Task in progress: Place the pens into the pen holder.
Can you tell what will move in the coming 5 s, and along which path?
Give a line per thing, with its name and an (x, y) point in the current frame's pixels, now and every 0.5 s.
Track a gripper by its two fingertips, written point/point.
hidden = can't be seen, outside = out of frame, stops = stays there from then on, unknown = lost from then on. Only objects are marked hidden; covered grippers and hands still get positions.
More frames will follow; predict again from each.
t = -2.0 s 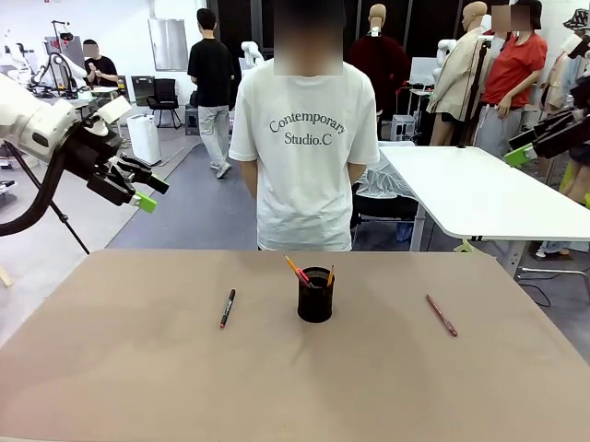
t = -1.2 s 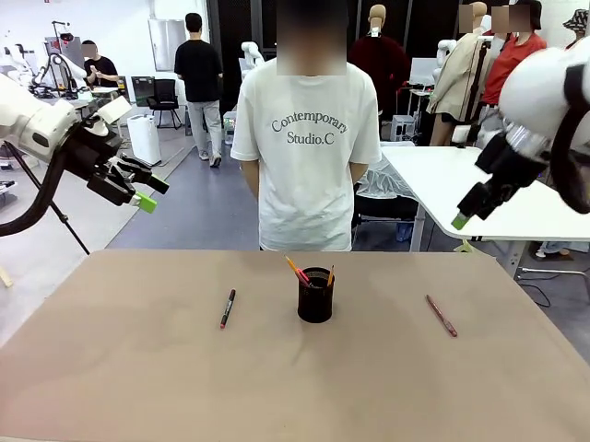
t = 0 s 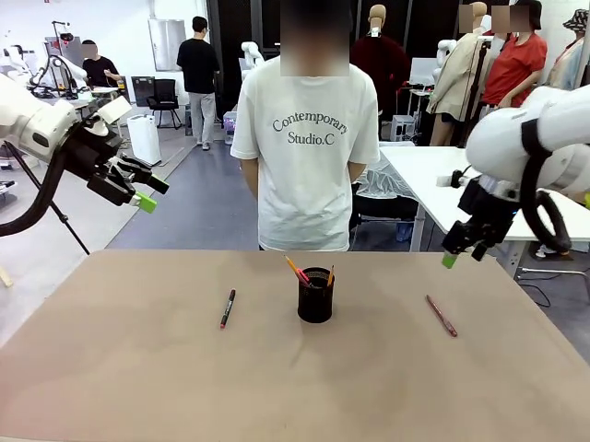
dark red pen: (442, 315) (442, 315) (442, 315) (442, 315) (442, 315) (442, 315) (442, 315) (442, 315) (437, 317) (422, 299) (399, 257)
robot's right gripper: (473, 263)/(443, 267) (450, 272)/(414, 272) (453, 281)/(416, 280) (454, 287)/(417, 285) (453, 293)/(416, 291) (451, 307)/(414, 306) (450, 311)/(414, 310) (444, 314)/(422, 314) (436, 315)/(431, 315) (424, 303)/(420, 303) (394, 251)/(392, 251)

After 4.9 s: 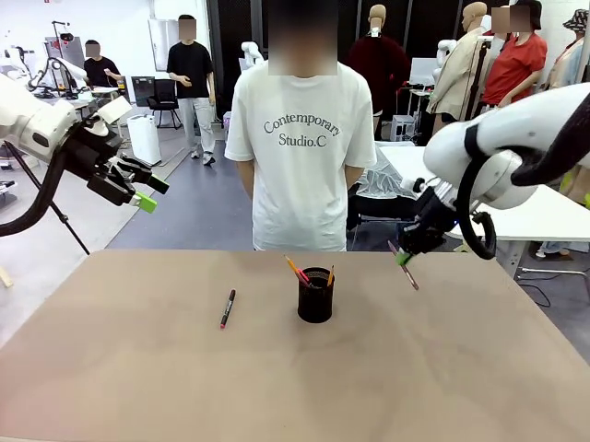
dark red pen: (403, 265) (385, 223) (399, 206) (401, 200) (401, 199) (393, 208) (359, 228) (344, 220) (345, 222) (331, 241) (327, 265)
robot's right gripper: (398, 260)/(395, 259) (382, 222)/(381, 222) (397, 203)/(397, 204) (397, 198)/(397, 199) (397, 198)/(397, 199) (388, 207)/(389, 208) (357, 226)/(358, 228) (342, 218)/(343, 220) (343, 219)/(344, 221) (327, 241)/(328, 243) (322, 248)/(324, 251)

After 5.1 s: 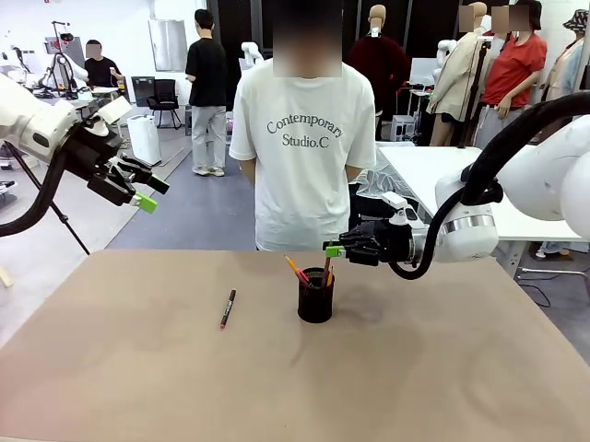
dark red pen: (326, 270) (324, 277) (322, 285) (321, 291) stops
robot's right gripper: (321, 247)/(325, 252) (322, 241)/(330, 254) (323, 238)/(334, 254) (323, 239)/(334, 254) (323, 239)/(335, 254) (335, 218)/(348, 229) (360, 200)/(373, 215) (395, 177)/(404, 193) (407, 183)/(415, 198) stops

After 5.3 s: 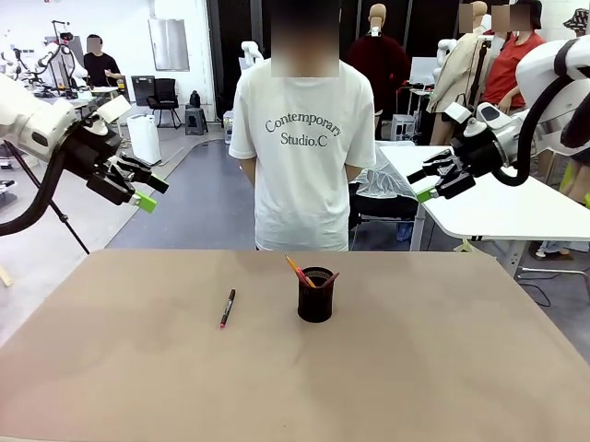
robot's left gripper: (155, 208)/(167, 189) (155, 208)/(167, 189) (164, 211)/(169, 194) (174, 247)/(171, 230) (186, 261)/(182, 243) (187, 263)/(179, 246) (225, 288)/(201, 275) (246, 294)/(216, 281) (245, 293)/(216, 281) (247, 297)/(216, 285) (252, 316)/(216, 306)

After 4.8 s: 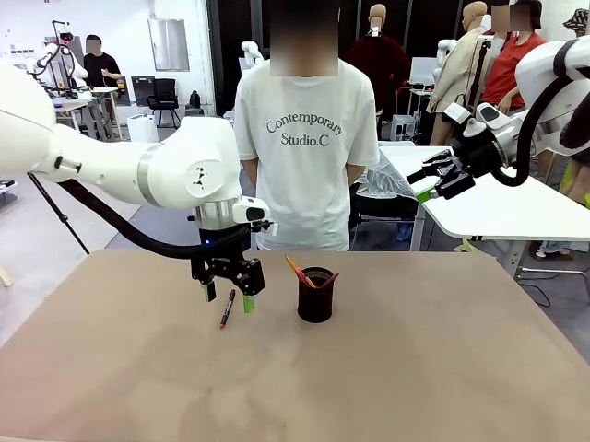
black marker with red ends: (228, 308) (228, 308) (228, 308) (228, 308) (228, 308) (228, 308) (228, 308) (228, 308) (228, 308) (232, 304) (244, 280)
robot's left gripper: (249, 310)/(215, 299) (254, 322)/(218, 313) (256, 313)/(220, 308) (253, 295)/(218, 291) (254, 291)/(219, 288) (254, 292)/(219, 288) (251, 296)/(217, 293) (247, 298)/(223, 296) (238, 299)/(231, 298) (239, 297)/(234, 296) (256, 267)/(252, 267)

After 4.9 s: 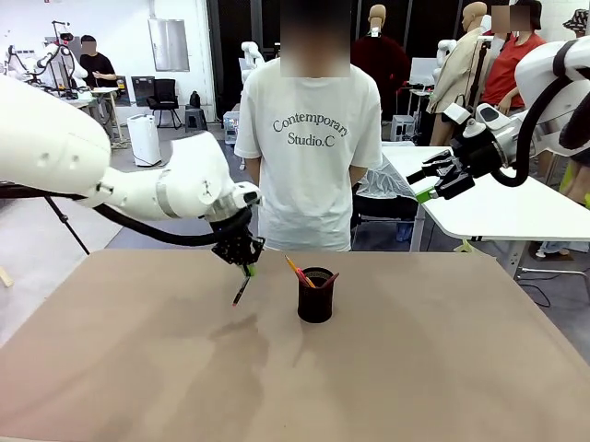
black marker with red ends: (243, 285) (245, 259) (249, 245) (254, 234) (281, 210) (313, 218) (325, 229) (332, 239) (334, 246) (329, 252) (325, 256)
robot's left gripper: (254, 273)/(250, 274) (257, 244)/(254, 244) (261, 222)/(259, 221) (262, 224)/(259, 223) (286, 186)/(285, 185) (318, 202)/(317, 200) (341, 224)/(339, 222) (342, 225)/(340, 223) (339, 230)/(338, 228) (336, 236)/(335, 234) (331, 242)/(329, 238)

